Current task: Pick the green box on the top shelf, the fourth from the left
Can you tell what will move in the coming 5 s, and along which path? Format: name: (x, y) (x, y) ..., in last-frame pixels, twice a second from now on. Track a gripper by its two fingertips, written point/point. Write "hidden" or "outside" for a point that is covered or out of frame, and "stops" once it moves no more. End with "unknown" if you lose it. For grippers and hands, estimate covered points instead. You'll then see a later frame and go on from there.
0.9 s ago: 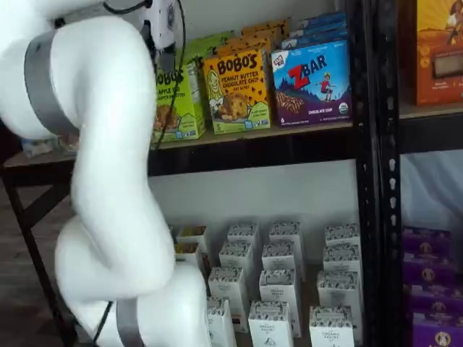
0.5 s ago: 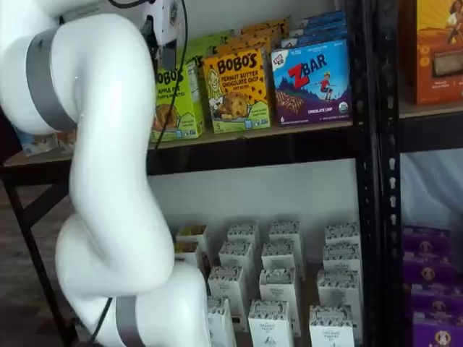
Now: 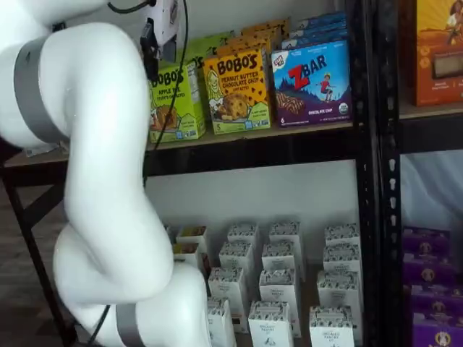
black two-finger gripper: (153, 81)/(169, 63) (153, 82)/(169, 59) (157, 78)/(173, 57) (161, 77)/(177, 56) (165, 78)/(180, 58) (170, 79)/(183, 59) (173, 80)/(185, 60) (177, 82)/(187, 62) (178, 85)/(188, 66) (177, 88)/(187, 69) (176, 89)/(185, 73)

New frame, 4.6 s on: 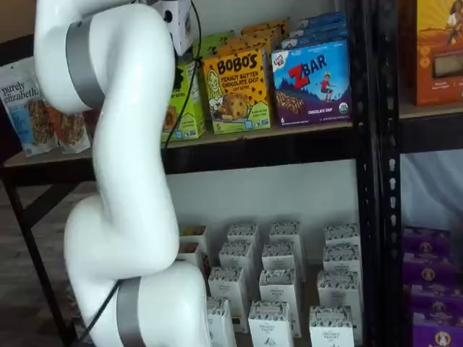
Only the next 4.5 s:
black two-finger gripper: (176, 89)/(187, 69) (176, 89)/(185, 74) (176, 90)/(183, 79) (176, 90)/(181, 83) (178, 89)/(181, 83) (177, 89)/(182, 83) (175, 87)/(180, 82) (173, 84)/(178, 78) stops

